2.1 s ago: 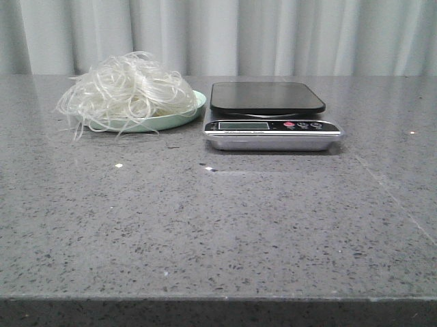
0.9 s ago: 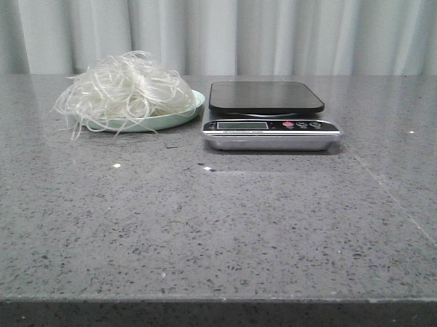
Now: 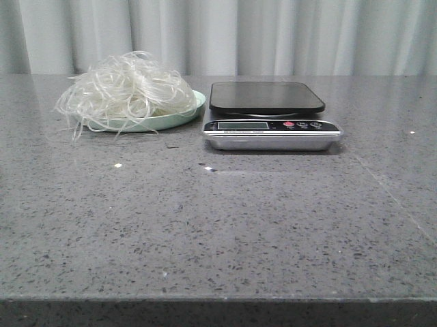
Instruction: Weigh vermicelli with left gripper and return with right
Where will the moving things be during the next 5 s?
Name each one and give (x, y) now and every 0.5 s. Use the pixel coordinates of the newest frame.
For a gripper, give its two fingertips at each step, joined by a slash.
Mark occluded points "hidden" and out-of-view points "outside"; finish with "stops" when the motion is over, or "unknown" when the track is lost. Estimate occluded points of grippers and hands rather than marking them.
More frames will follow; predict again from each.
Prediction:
white vermicelli bundle: (128, 93) (128, 93) (128, 93) (128, 95) (129, 97) (194, 24) (253, 72) stops
left gripper: outside outside outside (98, 78)/(154, 84) (111, 79)/(144, 86) outside (230, 49)/(270, 55) outside outside outside outside

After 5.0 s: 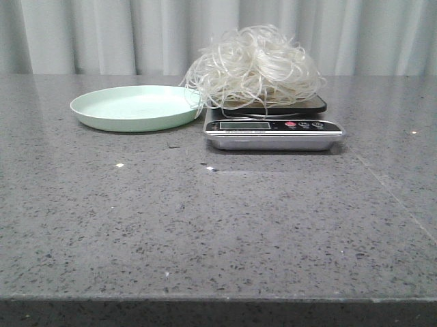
white vermicelli bundle: (253, 69) (253, 69) (253, 69) (253, 71) (252, 73) (244, 75) (203, 80) (162, 85) (128, 89) stops

